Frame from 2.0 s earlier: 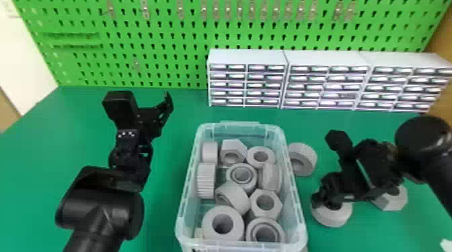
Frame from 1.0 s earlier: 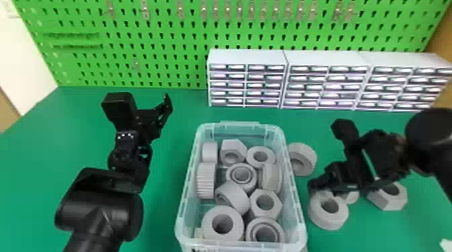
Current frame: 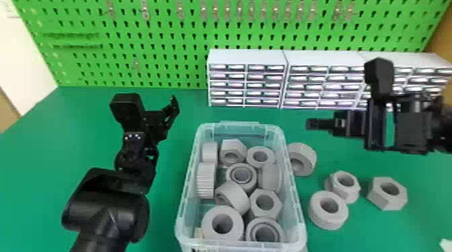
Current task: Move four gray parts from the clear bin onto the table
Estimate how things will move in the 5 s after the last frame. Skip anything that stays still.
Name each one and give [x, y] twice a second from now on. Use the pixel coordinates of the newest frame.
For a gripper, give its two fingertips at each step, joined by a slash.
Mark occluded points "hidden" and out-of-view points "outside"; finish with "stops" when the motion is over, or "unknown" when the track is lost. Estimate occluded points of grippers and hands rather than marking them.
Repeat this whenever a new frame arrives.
robot's left gripper: [142, 98]/[174, 97] [142, 99]/[174, 98] [137, 100]/[170, 99] [134, 92]/[168, 92] [134, 87]/[169, 87] [136, 86]/[170, 86] [133, 89]/[168, 89] [136, 90]/[170, 90] [129, 92]/[164, 90] stops
robot's right gripper: [307, 122]/[327, 125] [330, 79]/[354, 79] [374, 80]/[403, 79] [373, 98]/[403, 97] [361, 98]/[390, 96] [360, 93]/[388, 92] [360, 94]/[389, 92] [362, 96]/[391, 94] [375, 96]/[405, 96] [383, 94]/[413, 94] [377, 93]/[407, 92]

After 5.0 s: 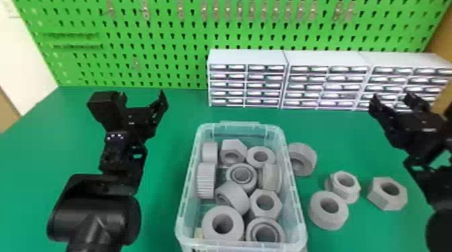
robot's right gripper: [377, 93]/[407, 92] [372, 91]/[402, 90] [368, 91]/[398, 90] [365, 93]/[394, 92] [365, 93]/[394, 92] [357, 89]/[386, 87] [356, 93]/[384, 91] [354, 96]/[381, 94] stops

